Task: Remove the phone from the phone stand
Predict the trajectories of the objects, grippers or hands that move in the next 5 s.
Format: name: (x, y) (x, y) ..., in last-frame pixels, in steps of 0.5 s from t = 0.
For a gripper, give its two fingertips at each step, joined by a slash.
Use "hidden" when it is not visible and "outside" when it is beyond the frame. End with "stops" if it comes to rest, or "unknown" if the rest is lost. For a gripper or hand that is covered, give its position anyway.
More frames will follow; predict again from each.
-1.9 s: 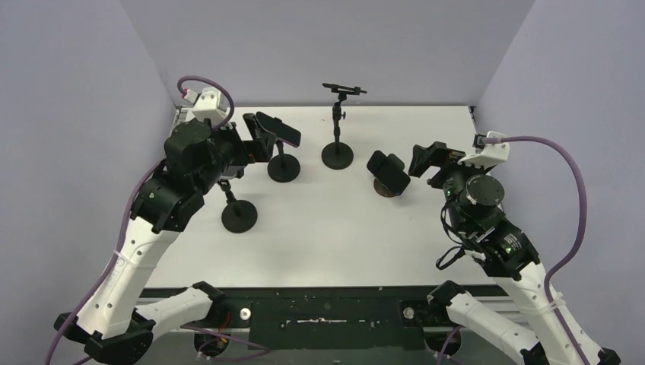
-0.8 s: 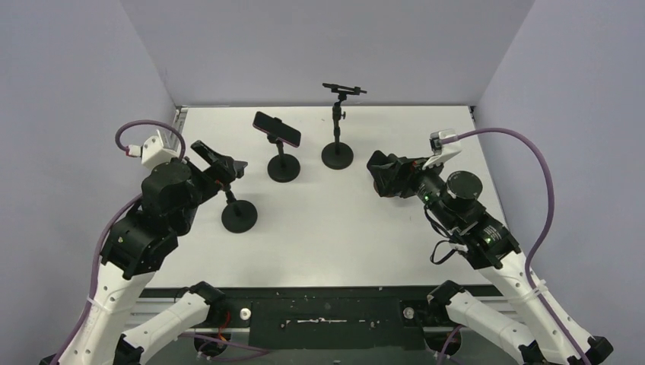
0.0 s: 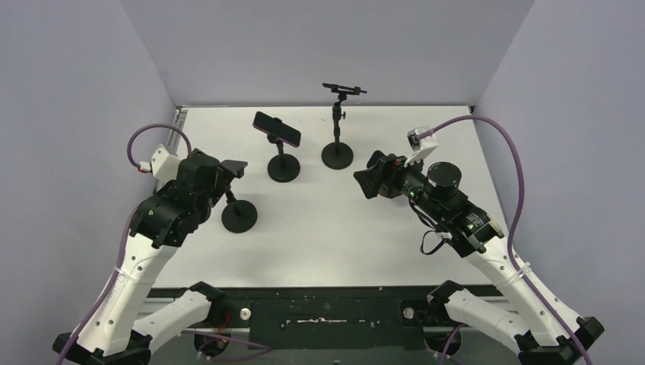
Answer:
black phone: (227, 166) (227, 166) (229, 168) (232, 170) (245, 176) (270, 178) (305, 177) (312, 191) (315, 201) stops
black round-base phone stand: (237, 205) (237, 205) (237, 205) (237, 205) (245, 211) (264, 209) (303, 200) (308, 212) (306, 221) stops
robot's left gripper: (211, 192)/(226, 171) (216, 183)/(223, 169) (224, 177)/(226, 173) (226, 175)/(227, 174) (237, 177)/(238, 176) (259, 176)/(259, 175) (289, 169)/(289, 169) (298, 181)/(299, 181) (300, 191)/(301, 191) stops
robot's right gripper: (355, 174)/(382, 166) (356, 174)/(382, 166) (359, 175)/(386, 167) (360, 176)/(387, 167) (362, 173)/(390, 164) (364, 173)/(393, 160) (368, 181)/(395, 162) (368, 187)/(394, 167) (366, 190)/(391, 170) (365, 192)/(390, 172) (363, 194)/(387, 175)

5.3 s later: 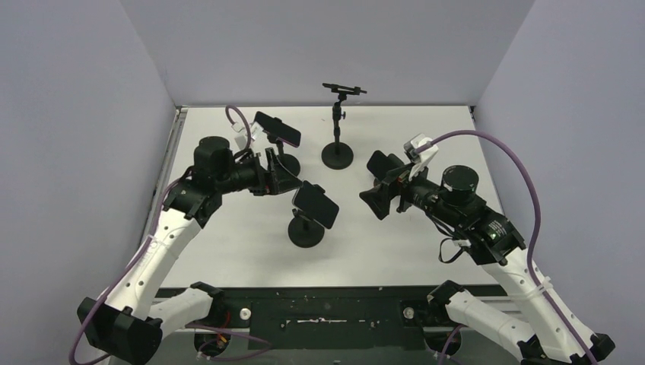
black phone: (316, 205) (316, 205) (316, 205) (316, 205) (316, 205) (316, 205) (316, 207) (321, 208) (330, 207) (336, 210) (332, 214)
black round-base phone stand: (306, 221) (306, 221) (306, 221) (306, 221) (306, 221) (306, 221) (307, 220) (314, 220) (325, 222) stops
robot's left gripper: (287, 184)/(302, 183) (253, 169)/(276, 163) (265, 175)/(285, 175) (283, 191)/(299, 195) (293, 197)/(304, 199) (298, 194)/(304, 196) (305, 199)/(305, 200) (310, 197)/(311, 197) (323, 190)/(323, 191) (332, 193)/(333, 193) (330, 199)/(330, 199)
robot's right gripper: (361, 194)/(385, 175) (367, 163)/(399, 159) (346, 186)/(370, 167) (323, 226)/(341, 200) (324, 221)/(343, 195) (327, 221)/(347, 196) (324, 218)/(344, 194) (327, 219)/(347, 196) (333, 213)/(355, 191) (340, 212)/(363, 190) (341, 222)/(364, 203)

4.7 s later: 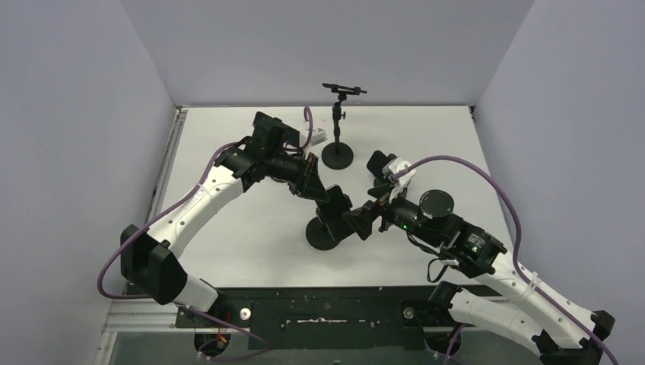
robot's left gripper: (330, 198)/(330, 199) (329, 198)/(331, 199) (317, 180)/(325, 185) (273, 161)/(294, 163) (253, 176)/(276, 174) (248, 181)/(271, 182) (250, 181)/(272, 183) stops
robot's right gripper: (343, 214)/(366, 193) (339, 222)/(361, 203) (339, 219)/(362, 201) (334, 188)/(363, 171) (317, 196)/(351, 179) (312, 204)/(340, 184) (308, 208)/(335, 186) stops

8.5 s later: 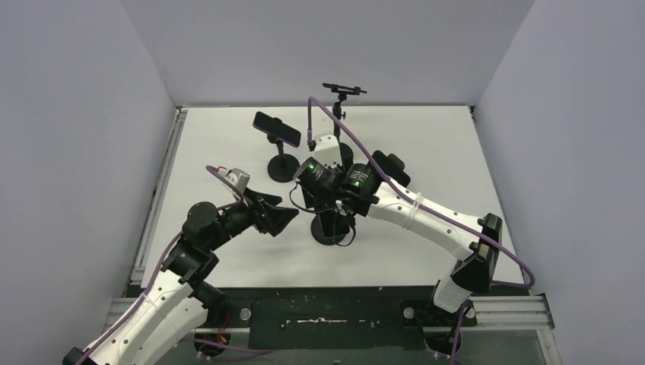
robot's left gripper: (284, 199)/(298, 209) (288, 206)/(300, 212) (317, 228)/(320, 228) (319, 228)/(320, 228) (322, 229)/(322, 229) (313, 220)/(318, 220) (279, 213)/(291, 212) (262, 217)/(277, 215) (263, 212)/(277, 210) (265, 212)/(280, 211) (283, 207)/(300, 211)

